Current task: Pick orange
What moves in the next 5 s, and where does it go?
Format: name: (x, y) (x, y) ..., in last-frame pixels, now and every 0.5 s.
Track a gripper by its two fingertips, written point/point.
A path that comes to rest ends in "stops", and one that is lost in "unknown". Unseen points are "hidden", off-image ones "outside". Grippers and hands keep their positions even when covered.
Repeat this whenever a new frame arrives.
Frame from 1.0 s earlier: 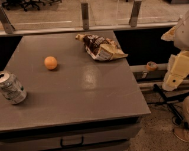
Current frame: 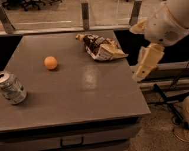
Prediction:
orange: (51, 63) (51, 63) (51, 63) (51, 63) (51, 63) (51, 63) (51, 63) (51, 63) (51, 63) (49, 65) (47, 61)
robot gripper: (136, 79)/(131, 30) (116, 77)/(112, 32) (96, 75)/(93, 33) (88, 76)/(88, 37) (72, 78)/(79, 45) (62, 74)/(71, 45) (55, 73)/(66, 45) (50, 73)/(60, 46) (45, 73)/(54, 49) (43, 70)/(47, 57) (41, 66)/(43, 55)

